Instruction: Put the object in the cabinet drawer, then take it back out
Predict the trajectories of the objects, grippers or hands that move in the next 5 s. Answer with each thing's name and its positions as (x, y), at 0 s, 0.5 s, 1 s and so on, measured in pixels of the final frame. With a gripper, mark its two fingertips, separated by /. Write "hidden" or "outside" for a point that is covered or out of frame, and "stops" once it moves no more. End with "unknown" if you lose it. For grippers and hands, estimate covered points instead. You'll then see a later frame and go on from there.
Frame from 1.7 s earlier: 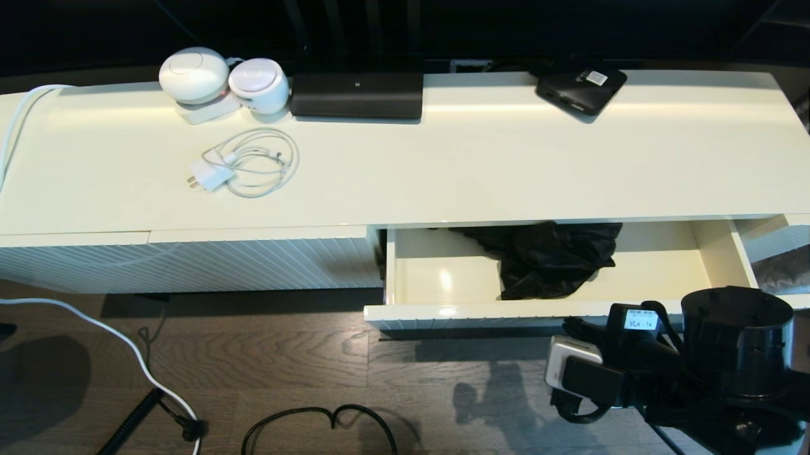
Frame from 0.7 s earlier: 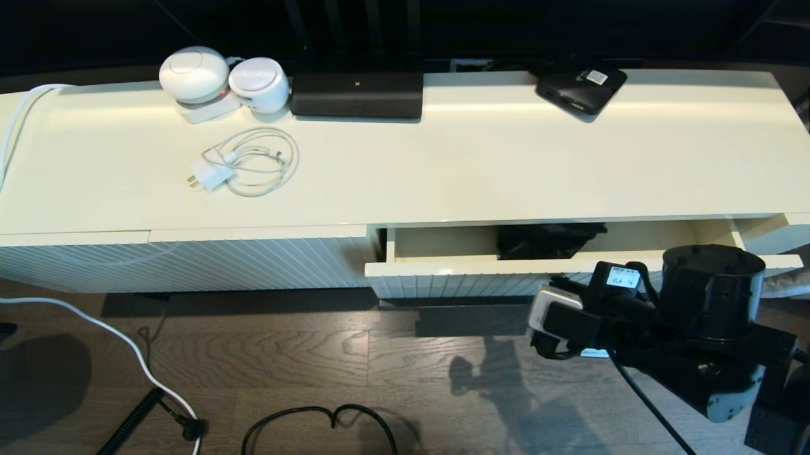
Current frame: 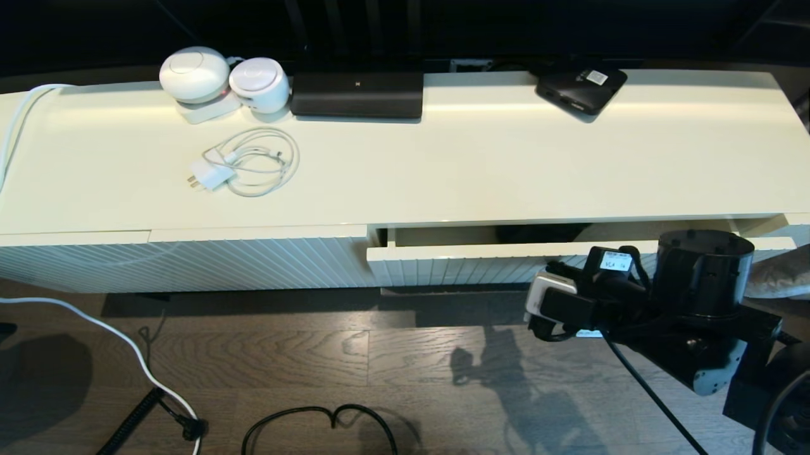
cream cabinet drawer: (557, 220) (555, 210) (554, 205) stops
robot's right gripper: (548, 271)/(549, 270) (548, 260)/(548, 258) (542, 248)/(543, 246) (557, 279)/(557, 278) (588, 326)/(588, 324) (638, 359)/(639, 357) (633, 376)/(633, 374) (601, 392)/(606, 367) (551, 384)/(562, 327) (540, 391)/(546, 324) (541, 379)/(542, 313)

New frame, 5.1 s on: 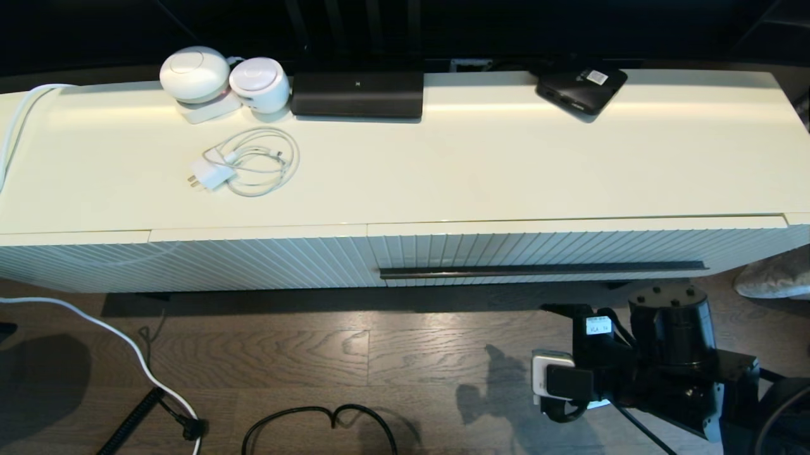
cream cabinet drawer: (554, 203) (554, 203) (554, 203) (554, 203) (554, 203) (555, 207) (557, 215) (559, 224) (560, 229) stops
robot's right gripper: (540, 377)/(541, 311) (532, 368)/(531, 305) (526, 350)/(527, 290) (523, 339)/(525, 281) (521, 330)/(524, 274) (522, 329)/(525, 274) (523, 333)/(525, 278) (532, 356)/(531, 297) (541, 372)/(538, 311) (552, 371)/(551, 307) (585, 367)/(585, 321)

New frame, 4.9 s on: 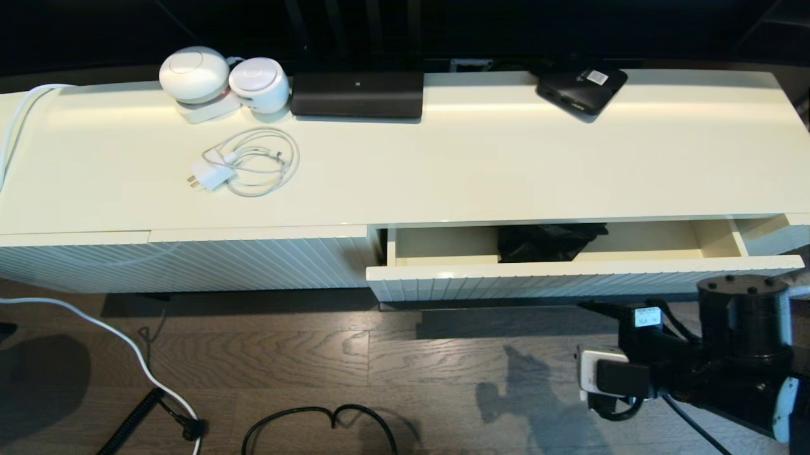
cream cabinet drawer: (561, 233) (561, 233) (561, 233) (561, 233) (561, 233) (561, 233) (561, 238) (563, 251) (567, 271) (571, 289) (574, 304)
black folding umbrella: (533, 211) (533, 211) (533, 211) (533, 211) (533, 211) (533, 211) (535, 216) (538, 231) (543, 252) (548, 271) (551, 286)
robot's right gripper: (579, 366)/(579, 315) (624, 323)/(624, 322) (626, 275)/(627, 273) (607, 265)/(607, 263) (592, 259)/(592, 257) (591, 260)/(591, 259) (588, 265)/(588, 263) (585, 289)/(585, 288) (593, 322)/(593, 321) (607, 351)/(607, 349) (621, 378)/(621, 376)

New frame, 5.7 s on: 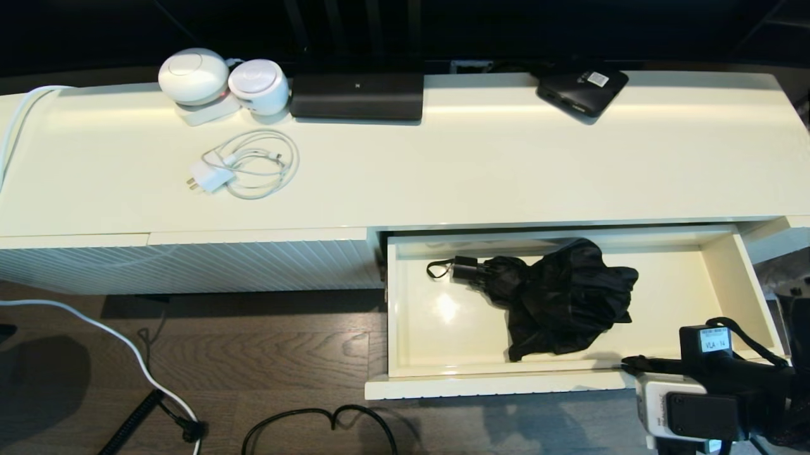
robot's right gripper: (627, 379)/(627, 377) (631, 333)/(631, 332) (622, 324)/(624, 294) (602, 332)/(601, 271) (588, 349)/(581, 282) (592, 336)/(583, 267) (586, 325)/(578, 257) (579, 324)/(569, 259) (575, 330)/(563, 267) (571, 315)/(565, 285) (577, 322)/(572, 294)

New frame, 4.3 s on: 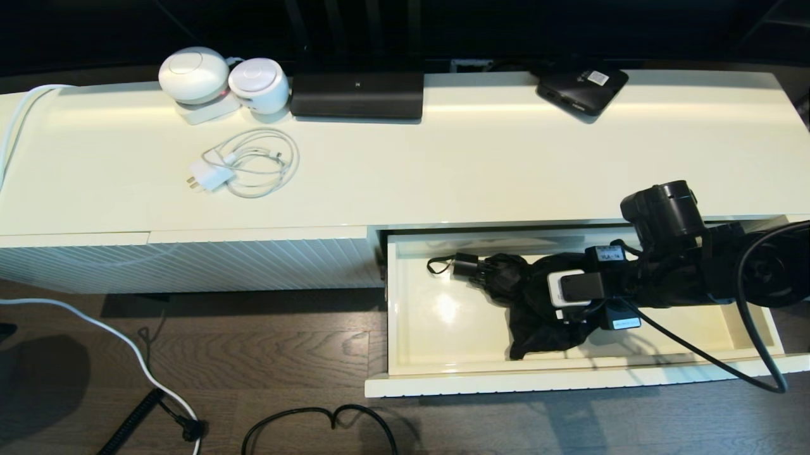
black folding umbrella: (553, 297) (559, 304) (573, 303) (588, 281) (600, 249) (613, 216) (600, 190) (581, 166) (585, 161) stops
robot's right gripper: (572, 318)/(565, 279) (573, 320)/(568, 292) (589, 313)/(585, 288) (618, 303)/(616, 276) (645, 279)/(648, 249) (657, 235)/(666, 205) (622, 194)/(632, 166) (599, 177)/(608, 152) (594, 189)/(610, 142) (608, 185)/(637, 113) (658, 250)/(694, 162)

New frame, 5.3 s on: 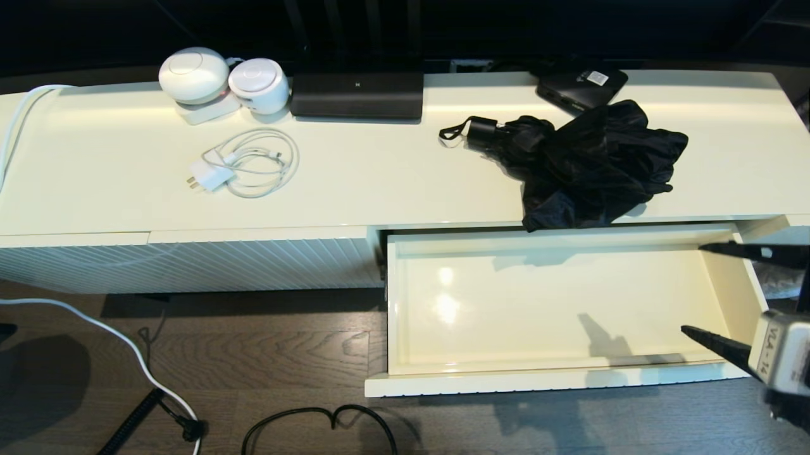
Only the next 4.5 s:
cream cabinet drawer: (577, 312) (577, 312) (577, 312) (577, 312) (577, 312) (577, 312) (576, 309) (572, 295) (568, 273) (565, 263)
robot's right gripper: (679, 332)/(695, 254) (646, 376)/(646, 373) (623, 406)/(623, 403) (618, 425)/(618, 423) (609, 404)/(609, 402) (609, 407)/(609, 405) (603, 395)/(602, 393) (591, 383)/(591, 381) (591, 345)/(591, 344) (583, 330)/(583, 329)

